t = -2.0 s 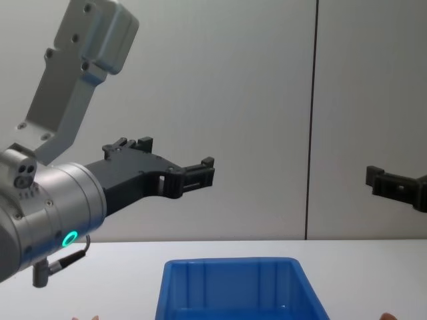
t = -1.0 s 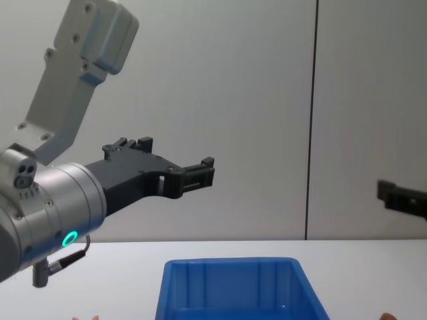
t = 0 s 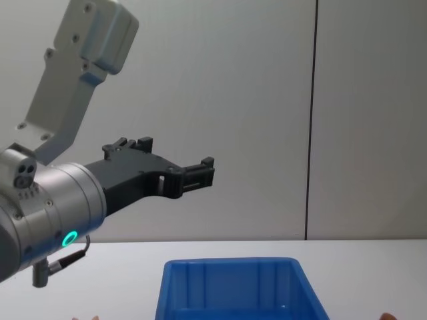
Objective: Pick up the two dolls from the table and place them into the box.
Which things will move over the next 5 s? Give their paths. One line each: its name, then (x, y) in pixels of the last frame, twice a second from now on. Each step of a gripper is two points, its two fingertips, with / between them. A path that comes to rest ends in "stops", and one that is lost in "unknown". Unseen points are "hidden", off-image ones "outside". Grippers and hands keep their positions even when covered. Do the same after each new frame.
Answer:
right gripper: outside outside outside outside outside (324, 247)/(350, 235) (326, 256)/(355, 241) (329, 270)/(363, 251) (331, 285)/(372, 261) outside outside

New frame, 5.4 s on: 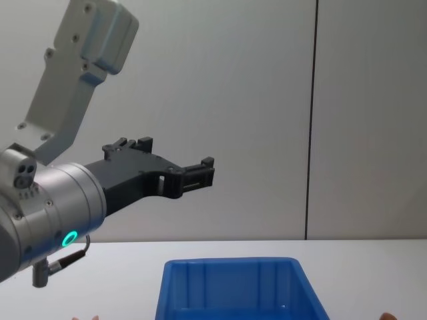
brown toy lion: (388, 318) (387, 310) (386, 303) (337, 241) (286, 281) hidden hidden hidden hidden hidden hidden
left gripper: (147, 143)/(209, 163) (147, 143)/(209, 163) (147, 143)/(209, 163) (147, 143)/(209, 163) (147, 143)/(209, 163) (147, 143)/(209, 163) (147, 143)/(209, 163) (134, 156)/(197, 177) (84, 219)/(151, 239) (51, 290)/(123, 311) outside
right gripper: outside outside (390, 313)/(408, 297) (345, 244)/(364, 231) (292, 253)/(314, 236) (278, 281)/(317, 253) (326, 280)/(367, 252) (352, 281)/(392, 253) (361, 281)/(400, 253) stops

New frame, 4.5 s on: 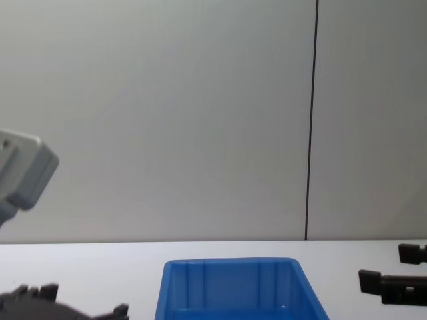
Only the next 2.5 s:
pink toy pig: hidden (86, 319) (91, 319) (96, 318) (114, 288) (125, 269)
left gripper: (51, 290)/(123, 311) outside outside outside outside (103, 285)/(135, 296)

